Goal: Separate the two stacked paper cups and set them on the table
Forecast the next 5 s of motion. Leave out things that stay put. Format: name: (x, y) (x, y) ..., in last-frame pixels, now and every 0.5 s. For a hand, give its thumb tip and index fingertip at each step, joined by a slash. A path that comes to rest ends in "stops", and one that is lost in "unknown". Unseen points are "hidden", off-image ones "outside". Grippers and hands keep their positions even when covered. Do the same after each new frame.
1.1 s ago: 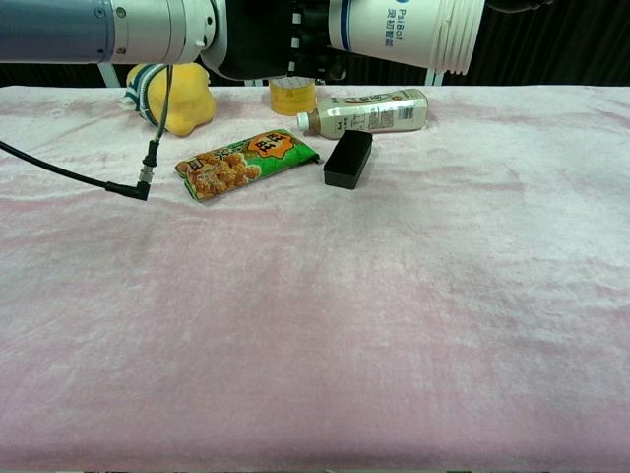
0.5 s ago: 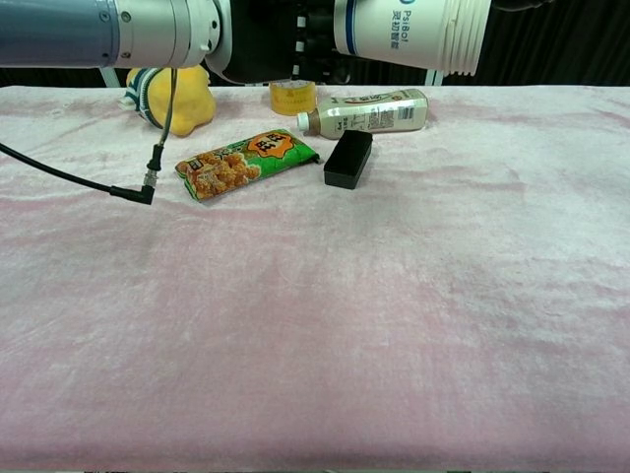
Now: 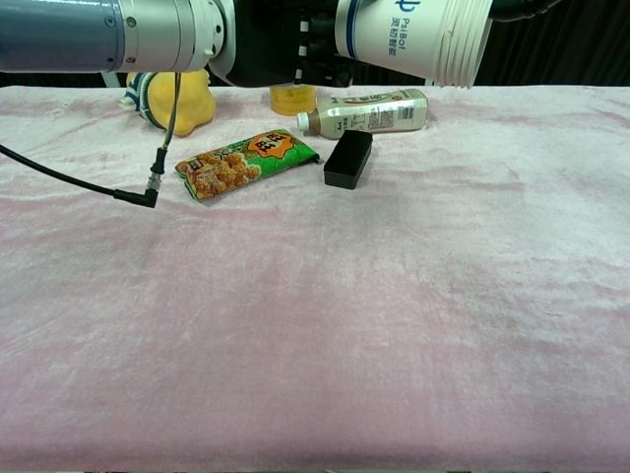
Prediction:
short white paper cup stack: (398, 31) (389, 35) (329, 46) (247, 115) (203, 163) (179, 190) (170, 208) (166, 214) stops
tall white paper cup stack: (426, 34) (448, 39) (513, 37) (565, 118) (569, 175) (554, 193) (556, 204) (557, 217) (551, 226) (544, 224) (544, 224)
left robot hand: (381, 0)/(376, 2) (373, 0)/(368, 9) (310, 7)/(306, 19) (237, 93)/(247, 82) (201, 158)/(222, 134) (183, 196)/(206, 171) (164, 225)/(206, 174) (160, 216)/(212, 143) (161, 190)/(211, 111) (128, 164)/(177, 75) (89, 137)/(136, 33)
right robot hand: (474, 10)/(471, 0) (493, 6)/(489, 0) (559, 1)/(550, 0) (596, 82)/(592, 70) (581, 142)/(585, 130) (551, 163)/(558, 152) (550, 175)/(559, 164) (555, 187)/(552, 177) (553, 191)/(531, 181) (547, 185)/(512, 169) outside

